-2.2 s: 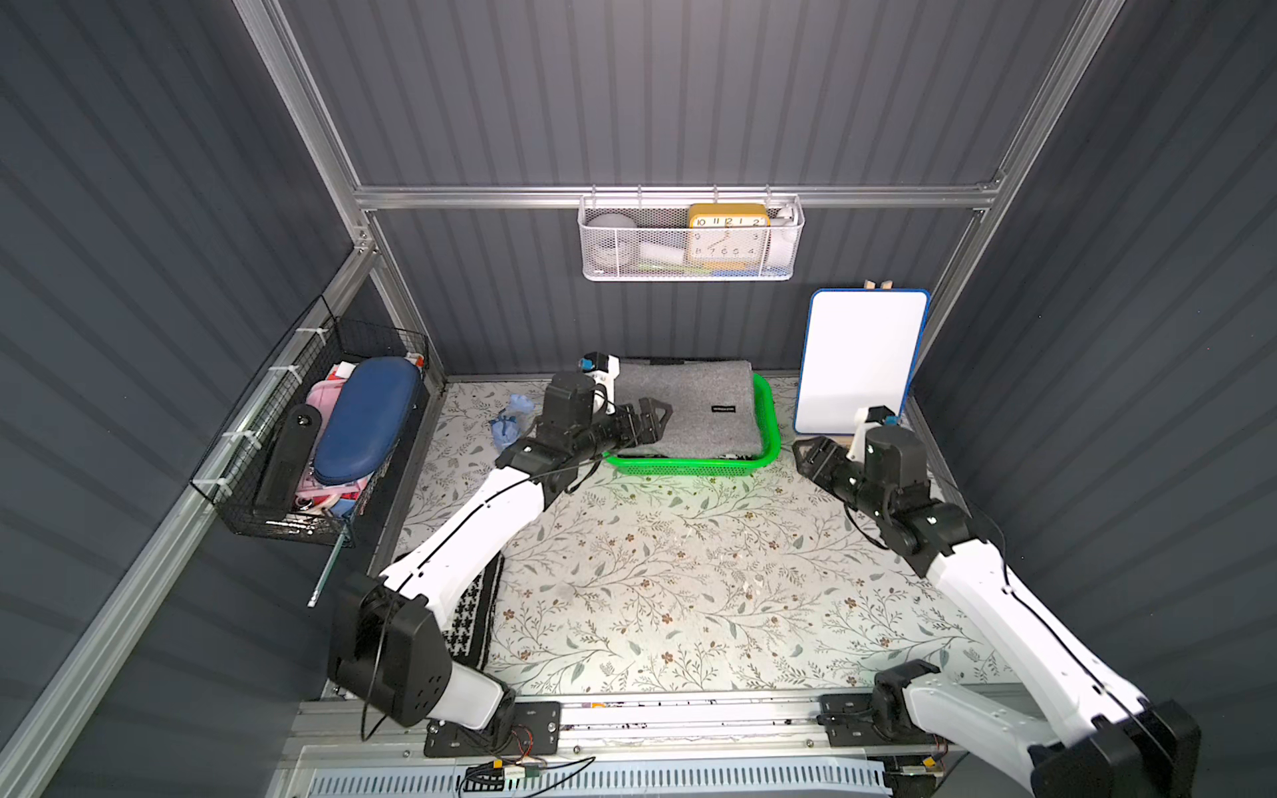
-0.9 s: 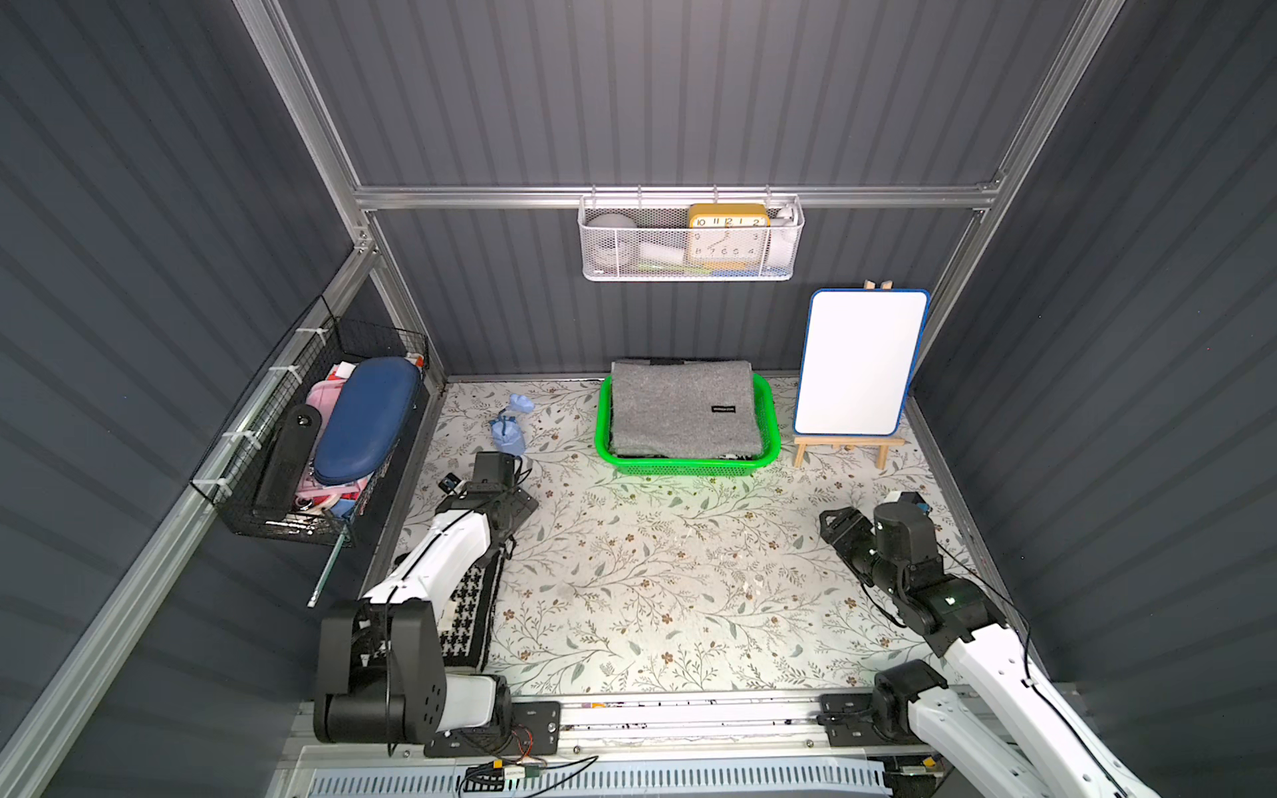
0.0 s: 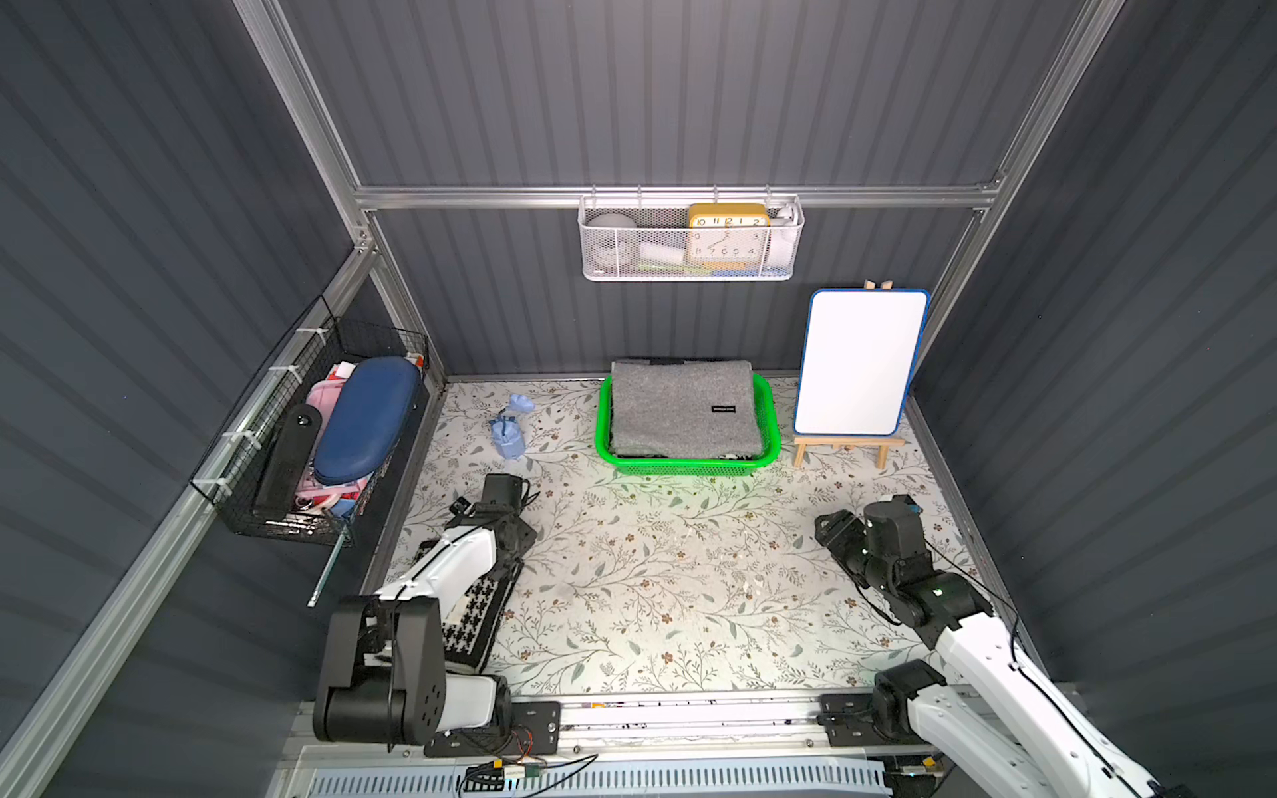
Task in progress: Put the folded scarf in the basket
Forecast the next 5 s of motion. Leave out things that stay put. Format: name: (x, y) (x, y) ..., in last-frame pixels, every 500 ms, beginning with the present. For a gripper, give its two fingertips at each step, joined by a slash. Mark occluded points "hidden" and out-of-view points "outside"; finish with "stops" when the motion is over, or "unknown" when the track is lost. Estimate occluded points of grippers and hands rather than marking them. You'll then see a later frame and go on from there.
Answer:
black and white houndstooth folded scarf: (453, 604) (475, 593) (479, 591) (479, 591) (488, 585) (522, 575) (629, 568) (700, 563) stops
robot's left gripper: (505, 558)/(518, 543) (579, 563)/(585, 557) (589, 531)/(621, 510) (515, 561)/(554, 528) (520, 584)/(552, 556) (555, 558)/(562, 552) (685, 569)/(695, 567) (731, 568)/(775, 564) (635, 526)/(677, 508) (624, 562)/(666, 542) (641, 563)/(671, 548)
robot's right gripper: (817, 519)/(838, 544) (817, 520)/(837, 544) (820, 520)/(840, 544) (818, 523)/(839, 547) (818, 525)/(838, 549) (818, 527)/(838, 551) (817, 527)/(838, 551) (808, 532)/(831, 557) (759, 543)/(789, 562) (739, 550)/(771, 568) (726, 558)/(757, 577)

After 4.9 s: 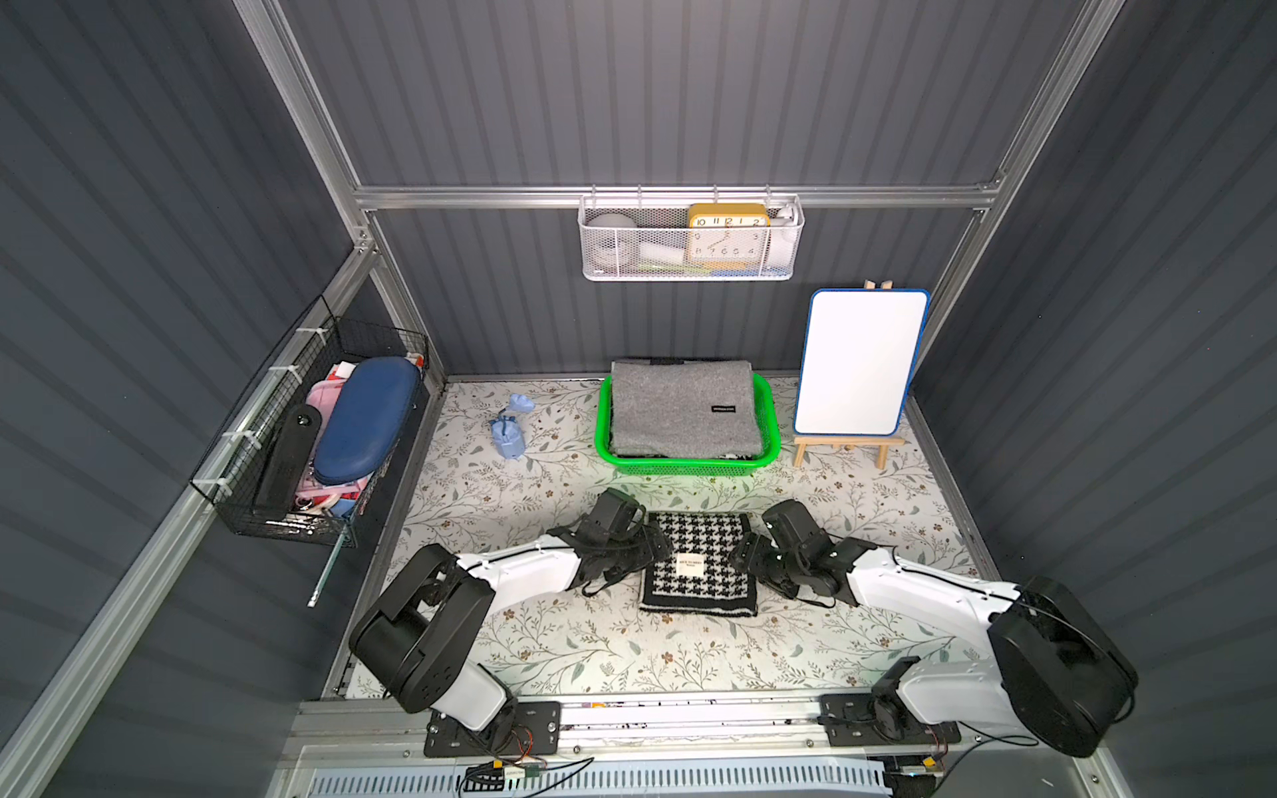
black and white houndstooth folded scarf: (700, 563) (700, 563) (705, 523) (706, 478) (696, 419) (685, 391) (683, 400) stops
robot's left gripper: (638, 564)/(671, 547) (655, 561)/(666, 555) (667, 525)/(670, 524) (666, 466)/(670, 465) (654, 398)/(658, 396) (648, 382)/(652, 380) (632, 388)/(668, 375) (626, 378)/(662, 376) (583, 436)/(623, 438) (523, 477)/(570, 467) (501, 479)/(554, 468)
robot's right gripper: (728, 557)/(759, 576) (728, 561)/(738, 569) (732, 539)/(734, 541) (747, 483)/(749, 484) (734, 414)/(737, 415) (721, 393)/(724, 395) (725, 388)/(749, 402) (766, 406)/(789, 422) (848, 478)/(880, 498) (855, 506)/(906, 524) (837, 502)/(892, 517)

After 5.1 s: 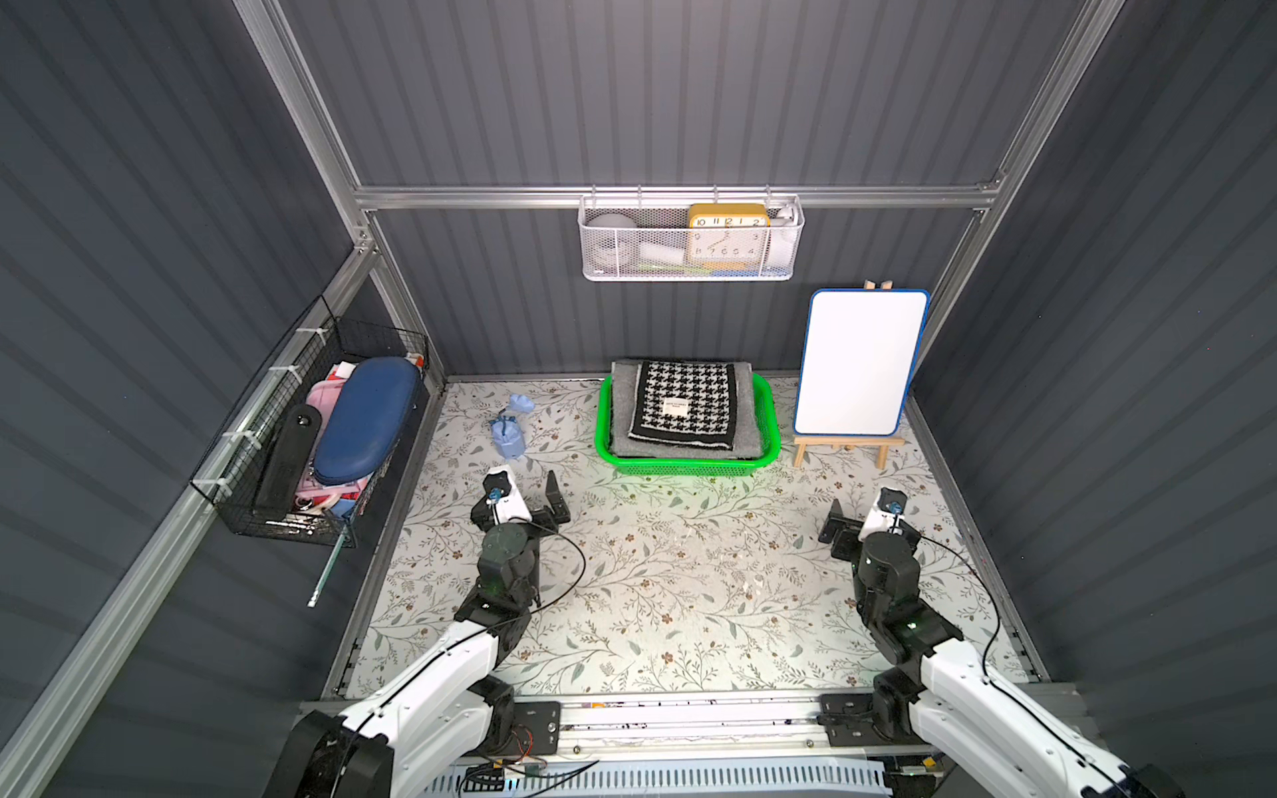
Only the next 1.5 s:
robot's left gripper: (498, 484)/(552, 473) (483, 497)/(534, 481) (468, 472)/(519, 459) (496, 458)/(545, 458)
robot's right gripper: (834, 501)/(889, 513) (832, 497)/(886, 507) (846, 484)/(896, 500) (828, 474)/(876, 485)

